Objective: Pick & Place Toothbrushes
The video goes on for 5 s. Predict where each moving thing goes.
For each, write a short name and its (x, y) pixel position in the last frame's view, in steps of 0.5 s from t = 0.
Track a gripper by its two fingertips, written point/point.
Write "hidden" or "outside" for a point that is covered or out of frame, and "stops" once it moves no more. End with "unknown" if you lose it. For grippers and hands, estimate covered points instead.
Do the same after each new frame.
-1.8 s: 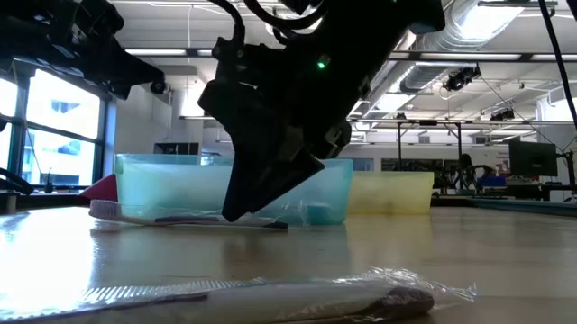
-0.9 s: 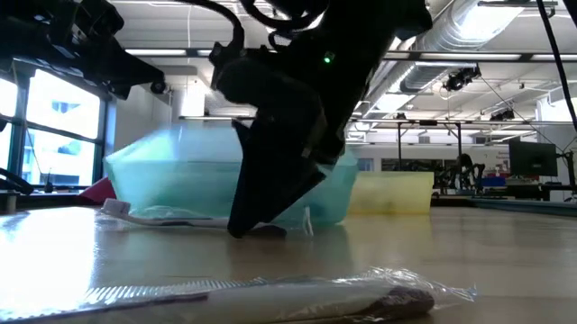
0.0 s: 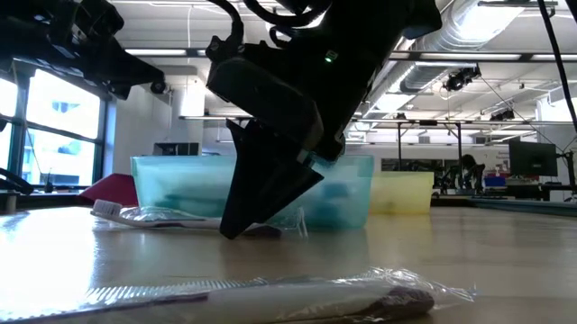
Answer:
wrapped purple and white toothbrush: (187, 222) (187, 222) (179, 215) (201, 160) (244, 53) (320, 56) (359, 87) (362, 110) (373, 160) hidden hidden
robot's right gripper: (232, 228)/(249, 223) (233, 226)/(247, 222) (239, 224)/(241, 224) (243, 160)/(244, 160) (282, 52)/(283, 53) (364, 55)/(365, 55) (389, 82)/(389, 81) (386, 104)/(387, 104) (388, 162)/(388, 162) (386, 178)/(388, 178) (373, 173)/(381, 172)

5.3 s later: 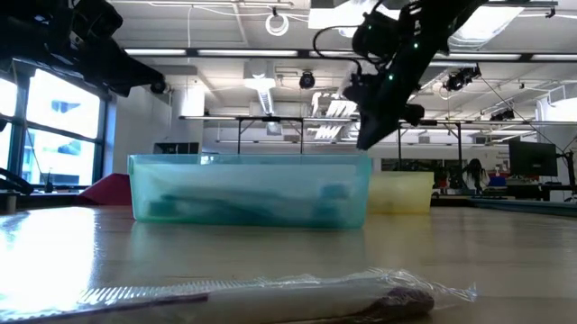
wrapped purple and white toothbrush: (225, 303) (225, 303) (225, 303) (225, 303) (225, 303) (225, 303) (225, 303) (225, 303) (220, 301) (214, 299) (201, 294)
robot's left gripper: (163, 78)/(163, 78) (163, 78)/(163, 78) (164, 78)/(164, 78) (163, 78)/(163, 78) (163, 78)/(163, 78) (163, 78)/(163, 78) (163, 80)/(163, 80) (153, 94)/(153, 94) stops
robot's right gripper: (361, 150)/(365, 151) (309, 59)/(309, 59) outside outside outside outside outside (193, 36)/(193, 37) (228, 112)/(229, 118) (236, 221)/(243, 231) (280, 320)/(277, 299)

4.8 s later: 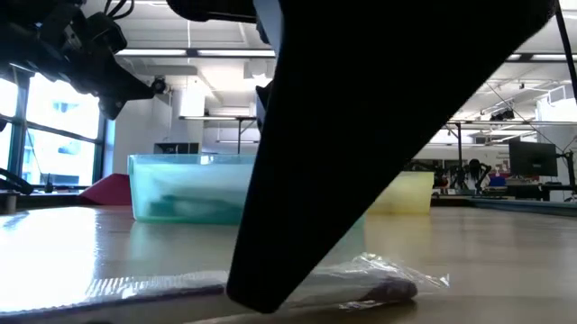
wrapped purple and white toothbrush: (210, 297) (188, 290) (160, 257) (158, 248) (155, 209) (144, 57) hidden (347, 34) (349, 62) (352, 89) hidden
robot's left gripper: (153, 94)/(153, 94) (153, 94)/(153, 94) (153, 94)/(153, 94) (153, 94)/(153, 94) (153, 95)/(153, 95) (151, 98)/(151, 98) (151, 99)/(151, 99) (150, 99)/(150, 99) (149, 102)/(149, 102) (149, 102)/(149, 102) (147, 108)/(147, 108)
robot's right gripper: (249, 253)/(253, 253) (251, 290)/(258, 273) (227, 262)/(238, 253) (232, 266)/(236, 263) (232, 230)/(233, 229) (220, 36)/(221, 39) outside (367, 22)/(368, 23) (364, 68)/(364, 68) (359, 94)/(360, 94) (372, 166)/(373, 166)

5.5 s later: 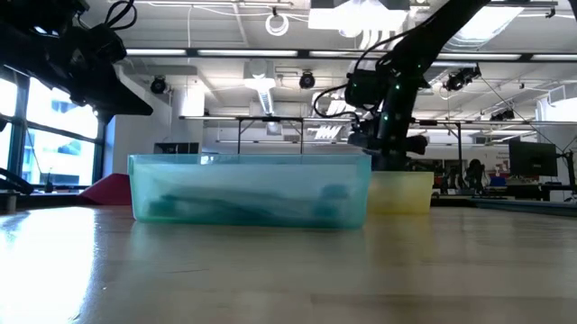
robot's left gripper: (151, 111)/(151, 111) (151, 111)/(151, 111) (151, 111)/(151, 111) (156, 103)/(156, 103) (160, 96)/(160, 96) (163, 89)/(163, 89) (163, 87)/(163, 87) (163, 87)/(163, 87) (164, 88)/(164, 88) (168, 83)/(168, 83) (168, 83)/(168, 83)
robot's right gripper: (378, 187)/(384, 187) (370, 155)/(377, 157) (362, 127)/(362, 127) (354, 119)/(354, 119) (351, 104)/(351, 104) (372, 90)/(372, 90) (416, 38)/(416, 38) (472, 70)/(472, 70) (475, 57)/(475, 57) outside (418, 19)/(418, 19)

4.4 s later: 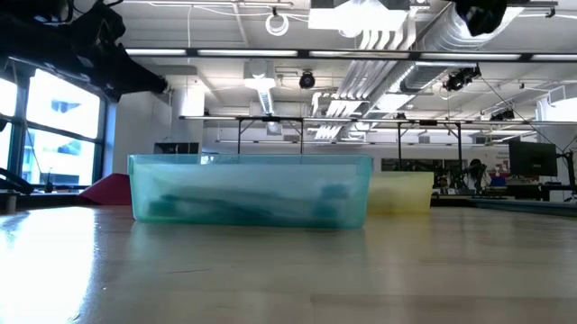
robot's left gripper: (167, 86)/(167, 86) (168, 83)/(168, 83) (168, 83)/(168, 83) (168, 83)/(168, 83) (168, 83)/(168, 83) (168, 83)/(168, 83) (168, 83)/(168, 83) (161, 100)/(161, 100) (167, 84)/(167, 84) (147, 76)/(147, 76) (152, 89)/(152, 89)
robot's right gripper: outside (408, 19)/(408, 19) outside outside outside (472, 19)/(472, 19) (467, 48)/(467, 48) (466, 80)/(466, 80) stops

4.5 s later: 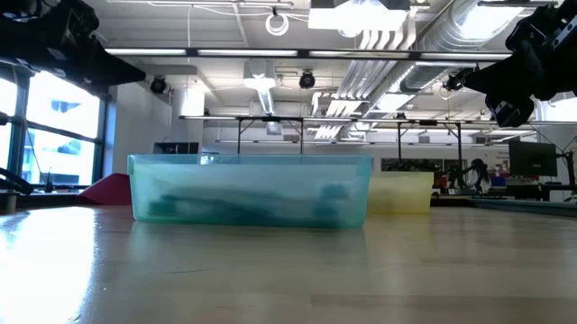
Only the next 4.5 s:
robot's left gripper: (147, 76)/(147, 76) (152, 89)/(152, 89) (153, 97)/(153, 97) (152, 98)/(152, 98) (152, 98)/(152, 98) (152, 98)/(152, 98) (150, 117)/(150, 117) stops

